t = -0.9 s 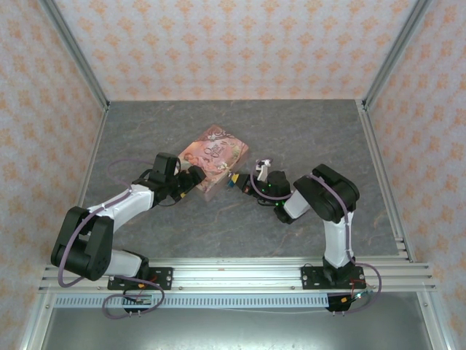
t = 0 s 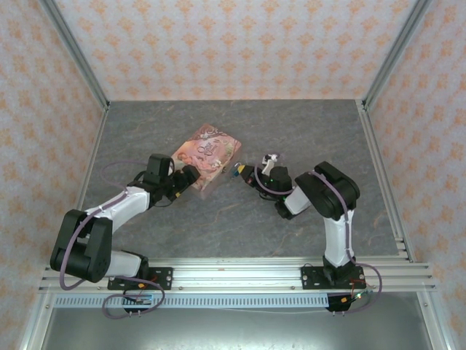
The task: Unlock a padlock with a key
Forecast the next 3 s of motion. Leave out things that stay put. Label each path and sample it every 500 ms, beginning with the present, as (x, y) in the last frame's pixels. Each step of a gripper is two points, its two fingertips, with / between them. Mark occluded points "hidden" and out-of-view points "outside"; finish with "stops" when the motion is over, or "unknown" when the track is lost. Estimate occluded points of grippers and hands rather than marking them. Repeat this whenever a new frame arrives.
small blue padlock: (237, 171) (244, 185) (251, 211) (251, 207) stops
robot's left gripper: (183, 187)/(198, 175) (171, 185)/(190, 171) (163, 180)/(184, 168) (143, 177)/(167, 167) (128, 171)/(155, 165) (140, 165)/(166, 164) (142, 160)/(168, 159)
robot's right gripper: (235, 170)/(236, 170) (243, 177)/(243, 177) (247, 207)/(247, 207) (255, 187)/(264, 184) (311, 164)/(337, 166) (313, 165)/(338, 167) (307, 160)/(332, 159)

